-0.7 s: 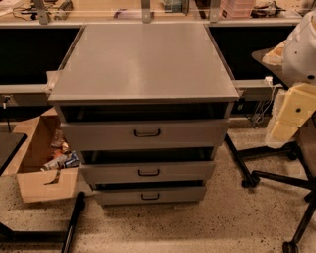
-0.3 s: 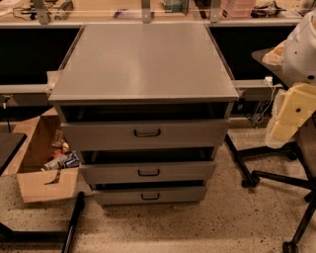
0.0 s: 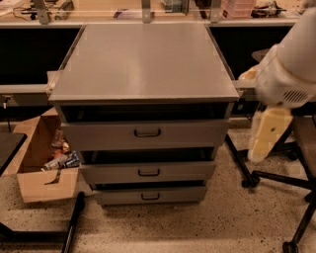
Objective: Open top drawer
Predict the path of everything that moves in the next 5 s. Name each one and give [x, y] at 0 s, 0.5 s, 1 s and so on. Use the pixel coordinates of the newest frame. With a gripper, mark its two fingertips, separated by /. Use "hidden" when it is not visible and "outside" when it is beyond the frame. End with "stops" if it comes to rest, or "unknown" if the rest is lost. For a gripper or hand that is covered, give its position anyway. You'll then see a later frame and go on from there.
yellow-fingered robot gripper: [239, 79]/[254, 160] [205, 116]/[227, 185] [192, 133]/[216, 196] [188, 139]/[212, 199] [185, 145]/[209, 202] [186, 136]/[210, 191] [186, 126]/[210, 180] [193, 116]/[211, 167] [194, 111]/[209, 160] [194, 117]/[201, 154] [194, 122]/[198, 148]

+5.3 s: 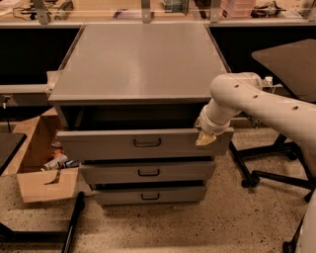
gray top drawer: [146, 134] [146, 135] [146, 136] [146, 137] [146, 137] [146, 137] [146, 139] [146, 150] [146, 159] stops
yellow-fingered robot gripper: [195, 126]/[197, 144] [195, 128]/[199, 149] [195, 129]/[201, 153] [194, 126]/[204, 158] [193, 116]/[207, 164] [188, 126]/[207, 175] [186, 135]/[202, 181] [189, 156]/[199, 182] [193, 174]/[200, 193] stops

